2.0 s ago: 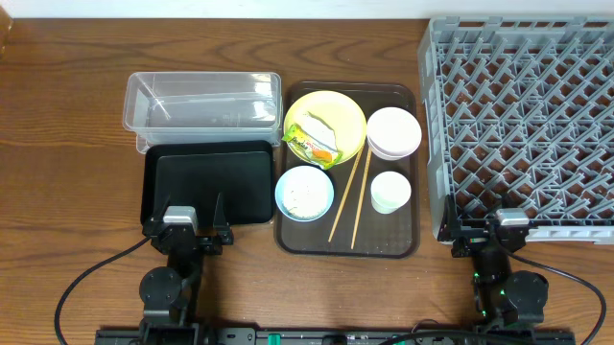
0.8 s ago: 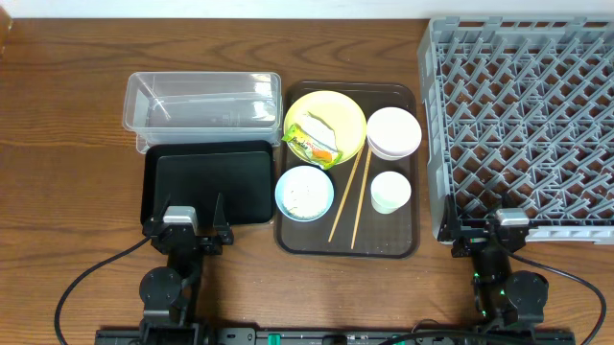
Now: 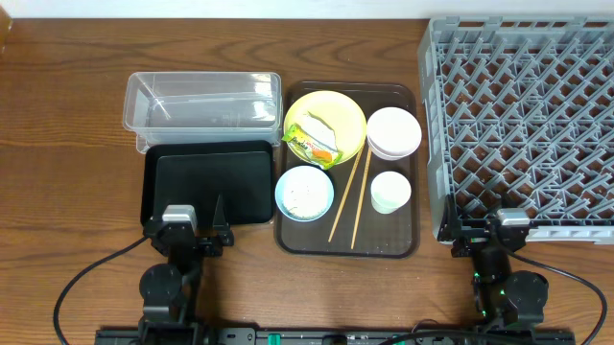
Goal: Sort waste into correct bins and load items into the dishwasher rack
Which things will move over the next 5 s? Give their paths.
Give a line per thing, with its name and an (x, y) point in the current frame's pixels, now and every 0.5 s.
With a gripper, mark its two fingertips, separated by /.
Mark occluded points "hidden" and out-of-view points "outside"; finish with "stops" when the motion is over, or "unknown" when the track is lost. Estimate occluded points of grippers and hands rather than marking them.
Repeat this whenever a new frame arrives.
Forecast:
green and orange snack wrapper: (312, 147) (312, 147) (312, 147) (312, 147) (312, 147) (312, 147) hidden (303, 137) (304, 135) (304, 135) hidden
robot's left gripper: (174, 199)/(220, 197) (171, 202)/(219, 198) (183, 196)/(229, 191) (231, 143)/(271, 137) (288, 126)/(328, 127) (304, 140)/(341, 145) (315, 146)/(326, 148) (289, 109)/(299, 110) (254, 101)/(273, 99) (305, 130)/(332, 136) (305, 141)/(315, 143)
robot's right gripper: (448, 196)/(500, 194) (447, 193)/(499, 193) (449, 171)/(501, 169) stops

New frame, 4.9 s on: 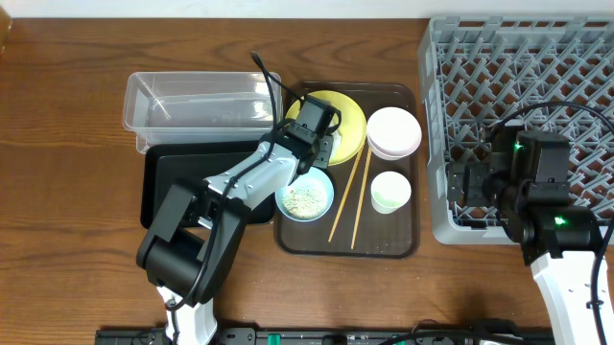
green and orange snack wrapper: hidden hidden (282, 73) (225, 103) (197, 120) stops
crumpled white napkin: (327, 137) (327, 137) (327, 137) (327, 137) (327, 137) hidden hidden hidden (223, 108) (212, 107) (212, 107)
robot's left gripper: (302, 140)/(320, 143) (307, 145)/(308, 145) (295, 103)/(296, 103) (211, 89)/(218, 86) (241, 91)/(262, 84) (316, 136)/(340, 144) (321, 149)/(325, 151) (269, 86)/(271, 85) (212, 95)/(226, 84) (241, 146)/(278, 131) (301, 166)/(333, 163)

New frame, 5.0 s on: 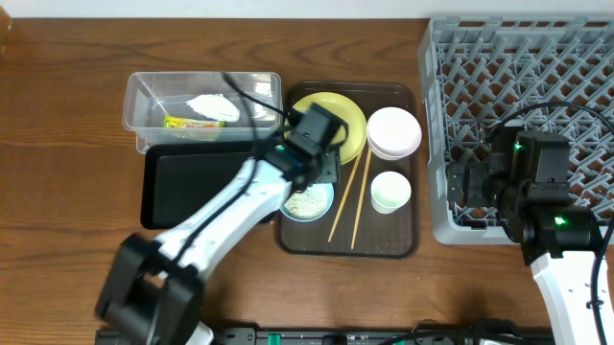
light blue bowl: (304, 194) (304, 194) (304, 194) (288, 184) (268, 173) (240, 178) (235, 173) (236, 173) (228, 173) (226, 167) (225, 159)
white rice: (305, 198) hidden hidden hidden (268, 180) (232, 188) (222, 197) stops
robot's left gripper: (301, 166)/(333, 163) (322, 188)/(341, 188) (327, 197)/(332, 197) (326, 199)/(327, 199) (291, 166)/(293, 166) (246, 161)/(247, 160) (232, 155)/(232, 154) (229, 151)/(229, 150) (217, 149)/(217, 148) (215, 145)/(215, 144) (215, 140)/(215, 140)

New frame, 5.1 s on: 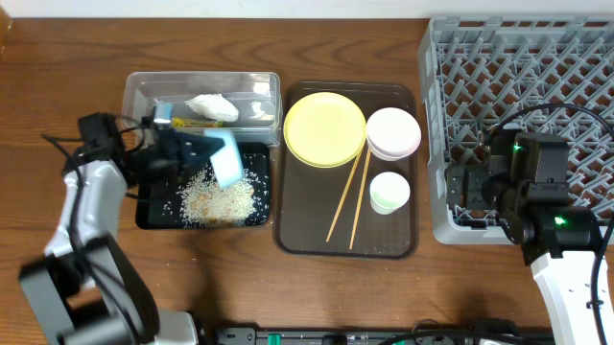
light blue bowl: (224, 157) (281, 180) (306, 193) stops
white cup: (390, 192) (390, 192) (390, 192) (390, 192) (381, 196) (370, 178) (370, 161) (370, 145) (372, 148) (379, 152) (378, 152)
robot's left gripper: (223, 143)/(223, 143) (302, 180)/(304, 180) (327, 200)/(337, 204) (339, 168)/(359, 176) (362, 192)/(371, 197) (354, 170)/(355, 170) (340, 131)/(340, 131) (359, 152)/(359, 152) (361, 155)/(361, 155) (367, 160)/(367, 160) (365, 162)/(369, 157)
robot's right gripper: (446, 172)/(498, 170) (446, 172)/(498, 170) (446, 173)/(498, 171) (446, 173)/(498, 171) (446, 173)/(498, 171) (442, 157)/(494, 153) (383, 174)/(407, 150) (378, 169)/(382, 130) (381, 172)/(379, 137) (381, 169)/(379, 139) (381, 166)/(380, 141)

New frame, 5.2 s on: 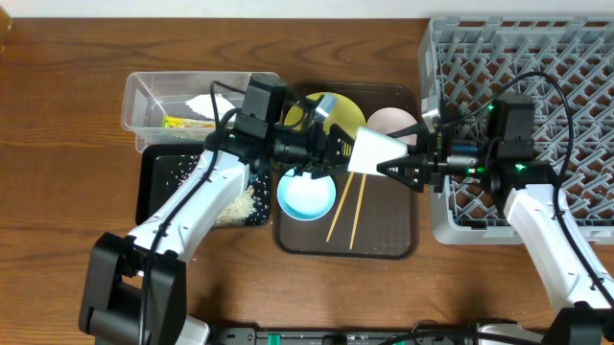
white cup: (377, 152) (411, 155) (500, 143) (529, 170) (518, 182) stops
robot's left gripper: (355, 165)/(369, 155) (271, 168)/(301, 163) (228, 161)/(263, 157) (226, 162)/(261, 157) (225, 162)/(261, 157) (217, 176)/(255, 171) (200, 184)/(238, 174) stops
robot's right gripper: (378, 164)/(382, 143) (411, 160)/(431, 152) (494, 147)/(527, 150) (524, 168)/(555, 177) (505, 167)/(544, 180) (488, 129)/(530, 142) (395, 134)/(427, 131) (398, 152)/(425, 160) (399, 152)/(420, 161) (406, 153)/(415, 157) (411, 155)/(413, 155)

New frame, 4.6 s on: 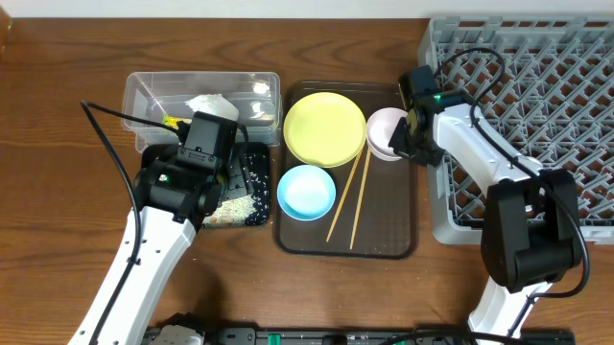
pale pink bowl: (393, 133) (389, 141) (390, 129) (438, 74) (487, 19) (498, 22) (492, 32) (472, 47) hidden hidden (461, 65)
robot's left gripper: (199, 184)/(237, 174) (199, 184)/(237, 174) (199, 184)/(237, 174) (200, 181)/(238, 171) (200, 181)/(238, 171) (200, 181)/(238, 171) (200, 181)/(238, 171) (200, 181)/(238, 171) (200, 182)/(238, 171) (167, 196)/(204, 178) (164, 198)/(200, 178)
robot's right gripper: (406, 152)/(415, 156) (413, 153)/(413, 153) (418, 131)/(418, 131) (476, 49)/(476, 49) (541, 2)/(541, 2) (514, 28)/(514, 28) (504, 36)/(504, 36) (474, 61)/(493, 55) (450, 79)/(489, 67) (355, 131)/(380, 121) (326, 185)/(341, 179)

